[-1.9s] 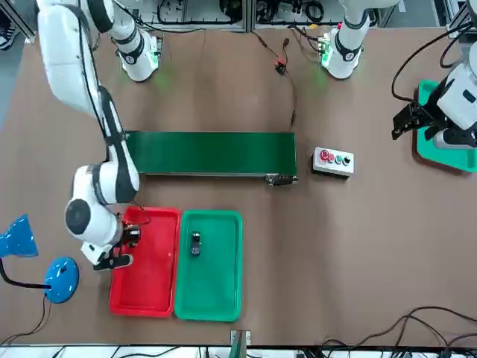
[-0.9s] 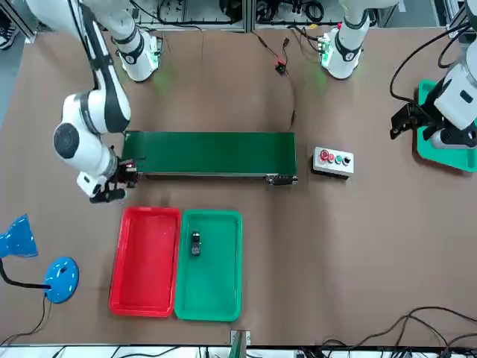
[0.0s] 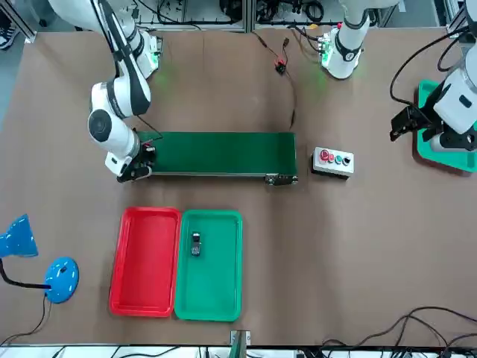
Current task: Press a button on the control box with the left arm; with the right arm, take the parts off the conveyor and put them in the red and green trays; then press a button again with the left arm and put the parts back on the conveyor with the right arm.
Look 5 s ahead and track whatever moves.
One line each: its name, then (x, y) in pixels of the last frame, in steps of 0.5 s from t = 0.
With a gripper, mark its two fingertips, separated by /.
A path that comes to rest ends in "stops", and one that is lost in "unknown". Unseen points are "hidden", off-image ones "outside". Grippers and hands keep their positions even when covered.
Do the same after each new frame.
left gripper: (152, 158)/(152, 150) (154, 162)/(154, 148) (170, 189)/(171, 175) (191, 236)/(192, 222) (200, 251)/(202, 236) (202, 252)/(203, 236) (201, 251)/(203, 236) (200, 250)/(202, 236) (201, 242)/(203, 234) (208, 220)/(209, 213) (225, 191)/(226, 183)

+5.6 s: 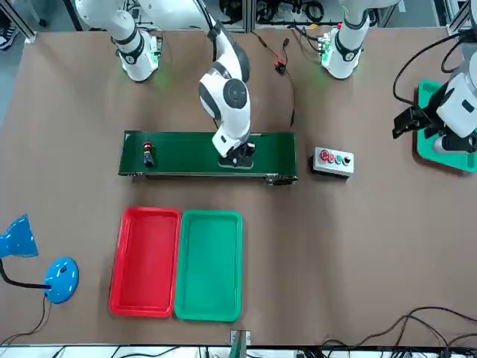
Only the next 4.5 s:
left gripper: (246, 155)/(247, 148) (250, 151)/(250, 144) (250, 151)/(250, 144) (248, 156)/(249, 148) (250, 161)/(250, 149) (236, 183)/(239, 168) (172, 198)/(174, 182) (100, 186)/(100, 170) (77, 175)/(75, 159) (74, 173)/(73, 157)

